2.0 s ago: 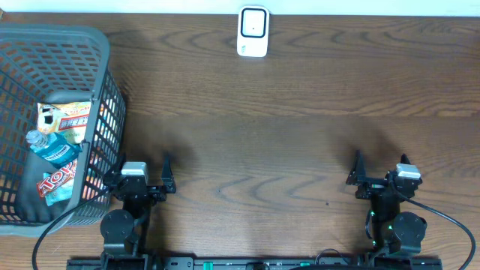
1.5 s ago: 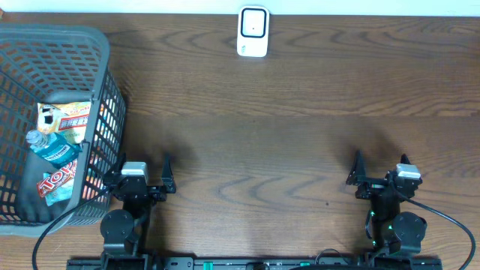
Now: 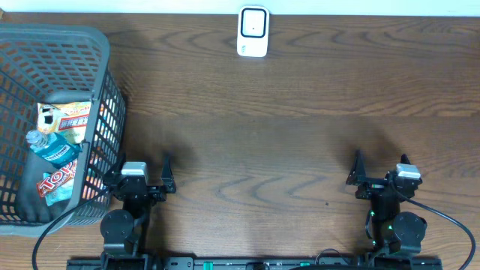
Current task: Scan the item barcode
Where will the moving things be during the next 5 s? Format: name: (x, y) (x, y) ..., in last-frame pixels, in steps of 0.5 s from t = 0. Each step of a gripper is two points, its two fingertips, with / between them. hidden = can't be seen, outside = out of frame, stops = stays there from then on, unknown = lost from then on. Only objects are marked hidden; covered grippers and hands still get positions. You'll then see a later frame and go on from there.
robot's left gripper: (127, 153)/(167, 154) (124, 153)/(164, 153) (122, 145)/(162, 145) (123, 116)/(163, 120) (138, 45)/(178, 53) (126, 36)/(168, 42) (95, 18)/(142, 14) (61, 22)/(105, 2) (50, 18)/outside outside outside

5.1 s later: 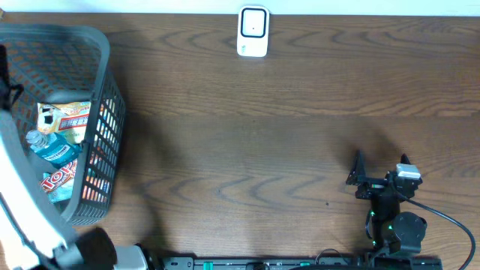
blue mouthwash bottle: (55, 149) (55, 149) (55, 149) (55, 149) (56, 149) (56, 141) (52, 108) (73, 81) (209, 76) (255, 95) (273, 107)
yellow and white snack bag: (73, 122) (73, 122) (73, 122) (73, 122) (73, 122) (73, 120) (73, 111) (74, 118) stops
robot's left gripper: outside (43, 159)/(32, 119) (49, 159)/(33, 124) (54, 166)/(38, 134) (48, 160)/(42, 149) (42, 145)/(38, 133) (26, 113)/(22, 97) (48, 89)/(47, 71) (196, 72)/(207, 62) (249, 87)/(259, 81) (265, 88)/(275, 83)

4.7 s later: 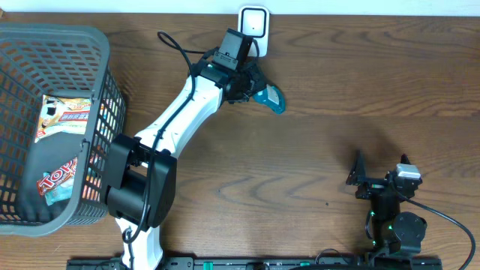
blue mouthwash bottle: (267, 96) (277, 115) (287, 140) (282, 155) (278, 168) stops
robot's left gripper: (256, 86)/(266, 80) (265, 105)/(275, 100) (271, 130)/(285, 125) (257, 146)/(279, 138) (238, 146)/(268, 138) (141, 68)/(183, 47) (20, 147)/(30, 102) (77, 177)/(82, 143) (87, 184)/(91, 155) (72, 188)/(78, 159) (78, 197)/(84, 170)

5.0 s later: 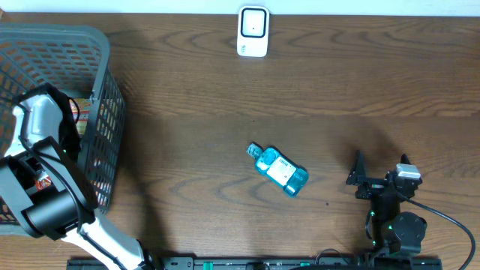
small orange tissue pack: hidden hidden hidden (59, 100) (167, 112) (219, 146) (233, 154) stops
robot's left gripper: (78, 197)/(84, 170) (84, 191)/(85, 190) (46, 145)/(45, 143) (33, 88)/(32, 86) (174, 90)/(175, 88) (221, 135)/(223, 134) (234, 153)/(258, 139) (213, 100)/(250, 90) (37, 84)/(66, 40) (39, 126)/(35, 87) (70, 134)/(70, 102)

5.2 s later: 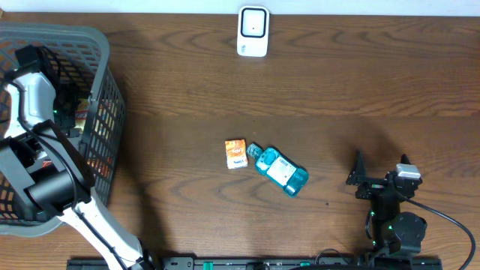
yellow and white snack bag: (74, 118) (66, 114) (75, 110) (151, 103) (227, 97) (284, 104) (293, 118) stops
robot's left gripper: (72, 135)/(72, 104) (74, 114)/(74, 112) (21, 100)/(21, 97) (63, 55)/(63, 51) (225, 58)/(228, 55) (282, 100)/(284, 98) (290, 112)/(302, 106) (276, 85)/(300, 83) (120, 21)/(164, 6) (2, 113)/(11, 69) (55, 151)/(59, 118)

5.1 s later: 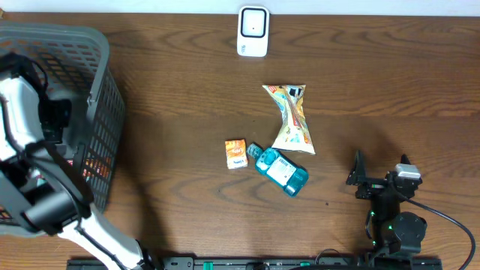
red Top candy bar: (74, 169) (74, 169) (69, 162) (69, 160) (72, 155) (71, 154) (68, 145) (69, 131) (85, 96) (169, 83) (215, 99)
robot's left gripper: (63, 155)/(67, 125) (74, 168)/(77, 141) (72, 159)/(72, 157) (70, 155)/(70, 154) (59, 162)/(59, 127) (64, 166)/(65, 132) (70, 150)/(70, 149) (40, 126)/(40, 124) (38, 95)/(38, 94) (166, 76)/(167, 76) (222, 92)/(223, 92)

